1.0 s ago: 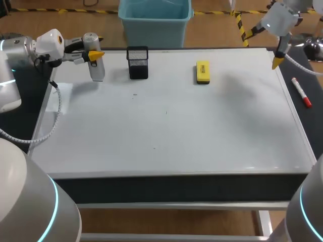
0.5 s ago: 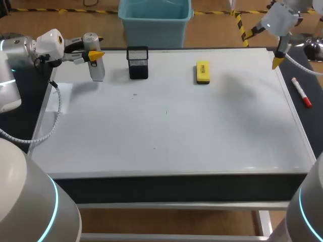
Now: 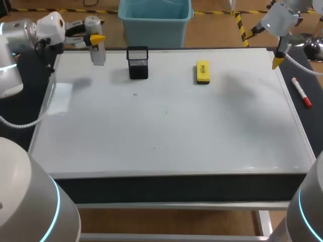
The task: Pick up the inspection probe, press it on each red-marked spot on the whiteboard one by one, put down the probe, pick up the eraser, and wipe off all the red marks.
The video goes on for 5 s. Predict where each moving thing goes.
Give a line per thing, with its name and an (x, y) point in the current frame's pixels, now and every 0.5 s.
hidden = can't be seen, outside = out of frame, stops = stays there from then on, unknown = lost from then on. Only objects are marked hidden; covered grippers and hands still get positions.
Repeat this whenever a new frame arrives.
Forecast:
gray cylindrical inspection probe: (95, 41) (114, 27) (127, 24) (132, 28) (136, 33) (137, 42) (139, 47) (139, 49) stops
robot's left gripper: (100, 29) (118, 13) (131, 11) (139, 14) (141, 19) (142, 28) (144, 33) (144, 35) (144, 36) (141, 36) (132, 31)

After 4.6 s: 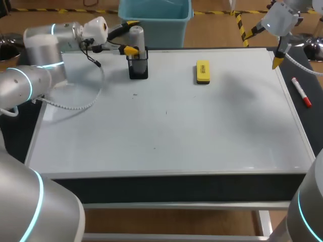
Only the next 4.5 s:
robot's left gripper: (139, 35) (130, 32) (119, 35) (109, 40) (102, 47) (99, 49) stops

